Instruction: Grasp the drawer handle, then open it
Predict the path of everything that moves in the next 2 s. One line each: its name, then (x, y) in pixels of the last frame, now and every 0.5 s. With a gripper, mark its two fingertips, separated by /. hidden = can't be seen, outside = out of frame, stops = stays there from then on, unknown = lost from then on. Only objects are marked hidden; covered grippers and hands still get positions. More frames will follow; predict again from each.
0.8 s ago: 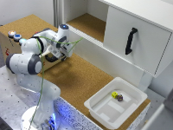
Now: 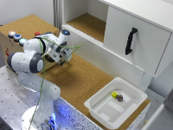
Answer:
wooden drawer with black handle: (42, 53) (43, 53) (44, 54) (47, 56) (48, 57)
gripper: (64, 60)/(58, 54) (64, 58)/(60, 55) (64, 58)/(63, 56) (68, 60)/(66, 58) (69, 61)/(67, 60)

